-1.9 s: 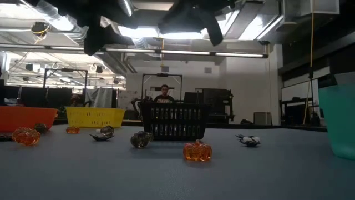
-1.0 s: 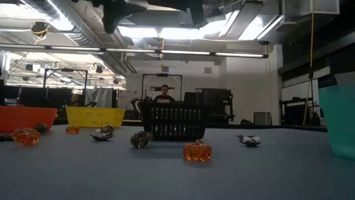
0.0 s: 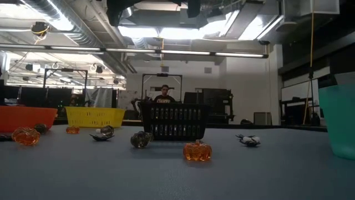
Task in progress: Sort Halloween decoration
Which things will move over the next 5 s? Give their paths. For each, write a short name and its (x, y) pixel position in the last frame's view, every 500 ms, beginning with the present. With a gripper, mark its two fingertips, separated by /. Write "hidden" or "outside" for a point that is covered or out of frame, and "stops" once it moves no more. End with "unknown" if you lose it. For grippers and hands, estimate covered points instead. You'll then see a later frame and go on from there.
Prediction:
robot's left gripper: outside outside outside outside outside outside outside (146, 10)/(145, 2) (135, 34)/(135, 28) (124, 52)/(123, 48) (122, 57)/(121, 54)
robot's right gripper: outside outside outside outside outside outside outside (170, 47)/(165, 39) (183, 57)/(173, 54) (176, 68)/(165, 65) (186, 102)/(170, 100)

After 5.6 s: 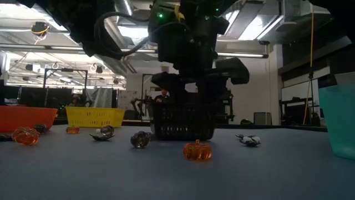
black plastic basket: (183, 121) (185, 121) (187, 121) (187, 121) (187, 121) (187, 121) (188, 121) (188, 121) (188, 121) (191, 121) (193, 121)
robot's right gripper: (193, 118)/(175, 117) (198, 121)/(179, 121) (197, 122)/(184, 121) (197, 125)/(188, 124) (193, 125)/(184, 123) (192, 125)/(177, 122) (198, 126)/(178, 121) (196, 112)/(181, 109) (201, 119)/(186, 117) (202, 124)/(186, 121) (200, 127)/(186, 124)

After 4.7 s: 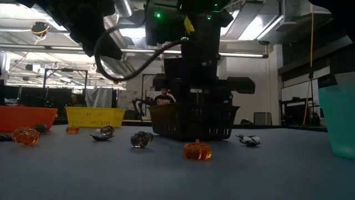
robot's left gripper: (121, 58)/(121, 55) (121, 58)/(121, 55) (121, 58)/(121, 55) (121, 58)/(121, 55) (121, 58)/(121, 55) (121, 58)/(121, 55) (121, 56)/(121, 53) (120, 43)/(119, 39) (111, 34)/(108, 27) (76, 38)/(70, 29) (77, 33)/(71, 25)
robot's right gripper: (201, 128)/(186, 125) (200, 127)/(186, 124) (199, 127)/(186, 125) (191, 126)/(185, 124) (191, 126)/(186, 124) (191, 121)/(185, 120) (172, 91)/(167, 90) (112, 40)/(108, 38) outside outside outside

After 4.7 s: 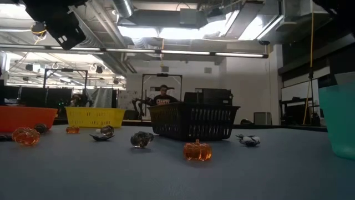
small smoky black pumpkin: (107, 131) (107, 131) (107, 131) (107, 131) (107, 131) (107, 131) (107, 131) (107, 131) (107, 131) (100, 131) (83, 130)
robot's left gripper: (76, 35)/(71, 26) (76, 33)/(71, 25) (77, 33)/(71, 25) (77, 33)/(71, 25) (100, 40)/(98, 33) (126, 51)/(123, 39) (124, 102)/(118, 99) (116, 129)/(109, 131) (112, 132)/(106, 134) stops
robot's right gripper: outside outside outside outside (110, 22)/(104, 14) outside (269, 11)/(260, 16) (283, 36)/(276, 44) (284, 44)/(277, 52) stops

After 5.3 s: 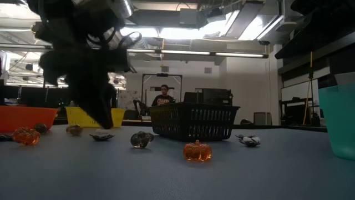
robot's left gripper: (112, 126)/(108, 126) (89, 121)/(80, 121) (81, 125)/(70, 126) (82, 127)/(72, 128) (82, 131)/(72, 132) (80, 131)/(73, 132) (80, 131)/(74, 132) (80, 131)/(74, 132) (80, 131)/(74, 132) (80, 130)/(74, 131) (79, 126)/(73, 127)

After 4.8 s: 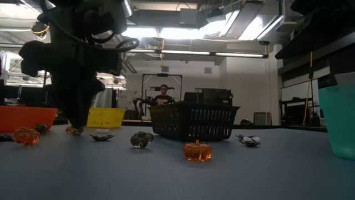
small smoky black pumpkin: (77, 130) (77, 130) (77, 130) (77, 130) (76, 109) hidden hidden hidden hidden hidden hidden
robot's left gripper: (84, 126)/(78, 126) (81, 128)/(75, 129) (82, 130)/(77, 130) (81, 130)/(78, 130) (79, 110)/(75, 108) outside outside outside (63, 61)/(56, 39) (47, 113)/(30, 112) (36, 130)/(16, 131)

